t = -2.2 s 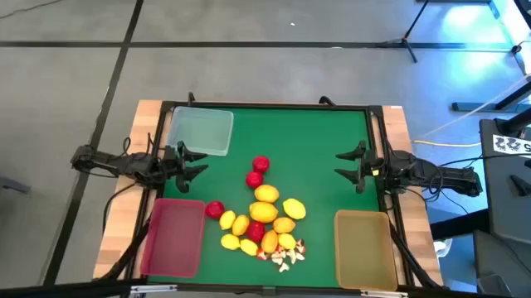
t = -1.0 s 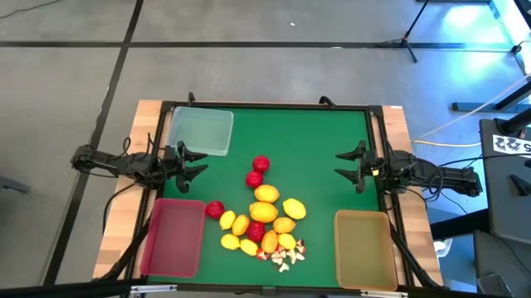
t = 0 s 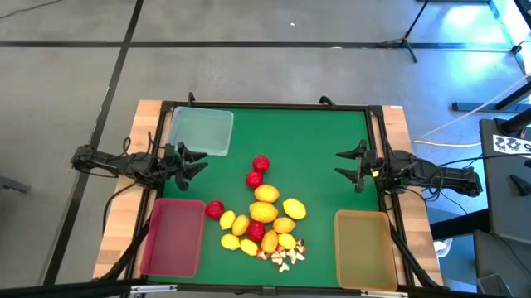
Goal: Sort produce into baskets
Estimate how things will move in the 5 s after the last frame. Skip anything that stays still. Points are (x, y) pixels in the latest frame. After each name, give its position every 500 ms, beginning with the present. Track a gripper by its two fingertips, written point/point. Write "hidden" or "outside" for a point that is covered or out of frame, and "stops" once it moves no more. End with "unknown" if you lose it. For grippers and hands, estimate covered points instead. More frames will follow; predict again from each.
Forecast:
robot's left gripper: (208, 155)/(209, 164) (204, 149)/(204, 158) (193, 139)/(191, 149) (207, 137)/(208, 148) (215, 155)/(216, 164) (220, 163)/(223, 173) (221, 166)/(223, 177) (222, 167)/(224, 177) (223, 167)/(226, 177) stops
robot's right gripper: (335, 168)/(337, 155) (337, 161)/(339, 149) (339, 160)/(339, 150) (336, 145)/(339, 131) (310, 177)/(310, 162) (311, 195)/(312, 180) (310, 214)/(311, 200) (312, 229)/(313, 213) (307, 233)/(309, 218) (305, 241)/(305, 226) (298, 246)/(299, 231)

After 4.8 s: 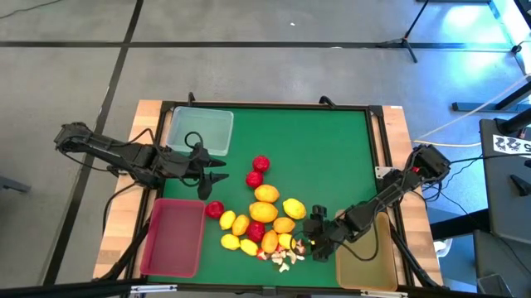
small red and white mushroom: (300, 246) (300, 246) (300, 246) (298, 243) (295, 234) (292, 225) (275, 187) (254, 155) (244, 152) (235, 150) (231, 148)
robot's left gripper: (227, 165)/(229, 176) (227, 165)/(229, 176) (227, 165)/(229, 176) (227, 165)/(229, 176) (227, 165)/(229, 176) (222, 158)/(223, 169) (210, 149)/(211, 161) (207, 144)/(209, 156) (207, 144)/(209, 156) (209, 145)/(212, 157) (211, 143)/(215, 154)
robot's right gripper: (302, 243)/(303, 227) (297, 247)/(299, 232) (295, 248)/(298, 233) (296, 244)/(298, 235) (297, 241)/(298, 237) (292, 226)/(292, 222) (273, 187)/(274, 183) (251, 157)/(253, 153) (225, 146)/(226, 142) (227, 149)/(228, 145) (231, 148)/(232, 144)

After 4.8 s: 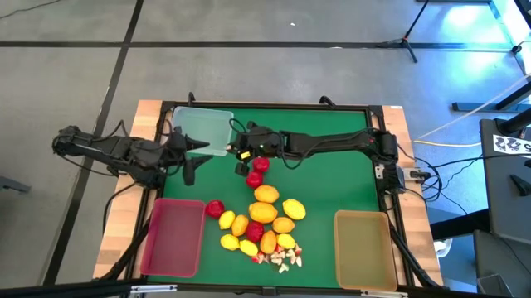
small red and white mushroom: (229, 148) (233, 147) (235, 147) (233, 149) (238, 158) (236, 168) (243, 166) (250, 162) stops
robot's left gripper: (211, 145)/(214, 156) (212, 143)/(217, 157) (215, 139)/(223, 154) (224, 147)/(226, 165) (224, 148)/(227, 165) (218, 149)/(221, 166) (218, 153)/(221, 169) (235, 150)/(238, 166) (245, 142)/(247, 157) (253, 150)/(252, 165) (252, 153)/(251, 167)
robot's right gripper: (228, 149)/(229, 145) (235, 147)/(236, 143) (234, 149)/(235, 145) (232, 150)/(233, 146) (235, 159)/(235, 155) (235, 173)/(236, 167) (238, 176)/(238, 165) (276, 165)/(276, 152) (285, 177)/(283, 163) stops

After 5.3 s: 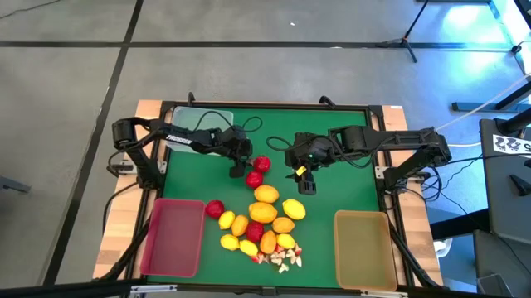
small red and white mushroom: (250, 162) (250, 162) hidden hidden hidden hidden hidden (192, 132) stops
red tomato: (262, 164) (262, 164) (262, 164) (264, 167) (267, 172) (270, 177) stops
robot's left gripper: (252, 155)/(252, 166) (251, 159)/(251, 167) (254, 158)/(254, 166) (254, 161)/(254, 163) (248, 145)/(248, 148) (211, 124)/(213, 126) (199, 124)/(206, 133) (231, 166)/(231, 178) (240, 195)/(236, 211) (254, 214)/(249, 230) (228, 187)/(226, 202)
robot's right gripper: (287, 177)/(287, 163) (286, 177)/(286, 164) (286, 177)/(286, 164) (286, 178)/(286, 165) (286, 181)/(285, 168) (286, 181)/(286, 168) (290, 182)/(289, 169) (312, 221)/(310, 207) (322, 240)/(324, 225) stops

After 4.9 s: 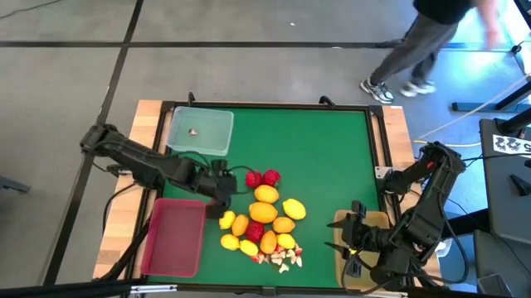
red tomato: hidden (215, 209) (215, 209) (216, 211) (217, 213) hidden hidden hidden (183, 218) (178, 235) (172, 257)
robot's left gripper: (231, 185)/(230, 200) (218, 192)/(215, 206) (217, 199)/(212, 217) (217, 201)/(211, 220) (222, 203)/(216, 220) (221, 199)/(217, 215) (220, 191)/(217, 208) (194, 199)/(195, 217) (180, 208)/(183, 227) (177, 206)/(182, 226) (204, 175)/(214, 192)

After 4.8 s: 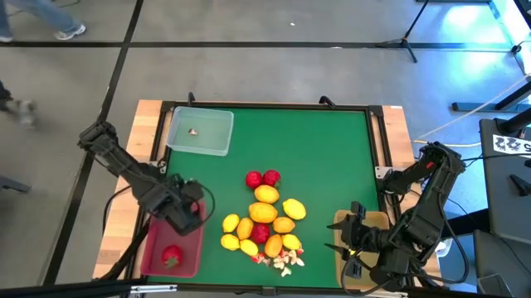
red tomato: (254, 180) (254, 180) (254, 180) (254, 180) (254, 180) (254, 179) (254, 178) (251, 174) (237, 179) (210, 202) (184, 225)
robot's left gripper: (190, 191)/(199, 210) (226, 156)/(236, 173) (243, 154)/(247, 172) (252, 166)/(251, 183) (254, 167)/(254, 183) (255, 173)/(254, 189) (254, 172)/(254, 187) (249, 169)/(250, 183) (237, 173)/(239, 189) (199, 204)/(200, 221) (185, 218)/(188, 236)

